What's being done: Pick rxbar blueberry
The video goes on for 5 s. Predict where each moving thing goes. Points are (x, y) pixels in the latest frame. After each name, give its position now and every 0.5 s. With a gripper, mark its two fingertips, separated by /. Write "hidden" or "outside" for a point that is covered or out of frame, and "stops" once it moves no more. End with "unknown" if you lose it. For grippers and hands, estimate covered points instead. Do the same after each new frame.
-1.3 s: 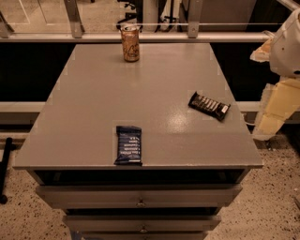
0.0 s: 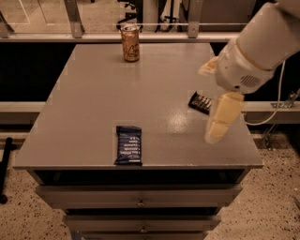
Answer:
robot gripper: (200, 72)/(211, 141) (168, 88)/(184, 157) (155, 94)/(175, 164) (142, 96)/(173, 165) (114, 101)/(168, 162) (108, 101)/(168, 146) (101, 102)/(168, 131) (103, 109)/(168, 134) (104, 119)/(170, 140) (99, 120)/(169, 142) (90, 124)/(164, 142)

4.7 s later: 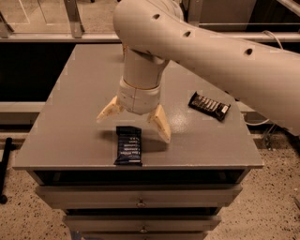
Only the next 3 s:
blue rxbar blueberry bar: (129, 145) (129, 145) (129, 145) (130, 146) (133, 148) (120, 142) (123, 127)
robot gripper: (98, 120)/(168, 142) (86, 126)/(162, 142) (83, 131)/(159, 144) (105, 140)/(155, 147) (123, 142)/(148, 145) (111, 134)/(135, 138) (116, 118)/(138, 124)

